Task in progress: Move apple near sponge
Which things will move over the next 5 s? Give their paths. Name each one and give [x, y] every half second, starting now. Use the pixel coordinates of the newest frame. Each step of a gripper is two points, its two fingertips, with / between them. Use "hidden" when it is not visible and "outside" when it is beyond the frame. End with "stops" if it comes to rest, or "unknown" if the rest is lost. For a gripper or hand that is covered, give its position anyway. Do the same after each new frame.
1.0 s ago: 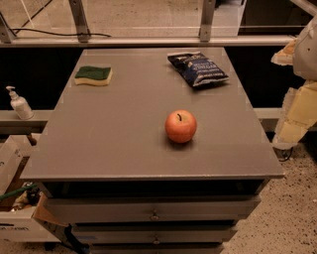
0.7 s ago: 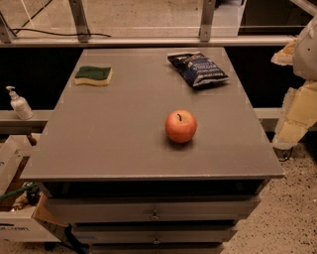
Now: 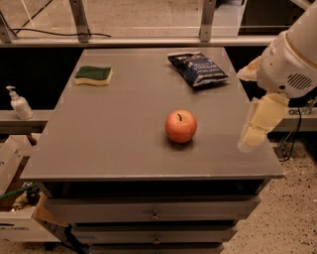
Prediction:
red apple: [181, 126] [181, 126] [181, 126] [181, 126] [180, 126] [179, 120] [175, 106] [174, 107] [174, 106] [166, 93] [156, 77]
robot gripper: [245, 148]/[239, 75] [223, 144]/[218, 81] [209, 143]/[202, 85] [199, 150]/[192, 94] [188, 145]/[183, 103] [178, 135]/[176, 106] [173, 121]/[172, 92] [173, 122]/[172, 93] [171, 120]/[171, 93] [161, 105]/[164, 83] [150, 87]/[153, 68]

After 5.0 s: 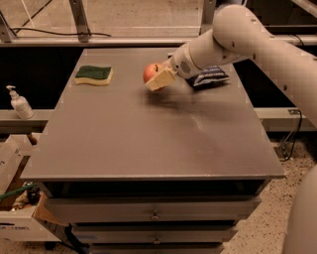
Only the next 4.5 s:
red apple: [156, 77] [138, 72] [125, 73] [116, 75] [112, 76] stops
robot gripper: [150, 87]/[153, 68] [132, 82]/[136, 64] [119, 83]/[123, 65] [110, 84]/[114, 67] [106, 87]/[110, 69] [106, 89]/[111, 68] [104, 95]/[110, 65] [110, 97]/[121, 61] [124, 98]/[141, 62] [134, 105]/[155, 69]

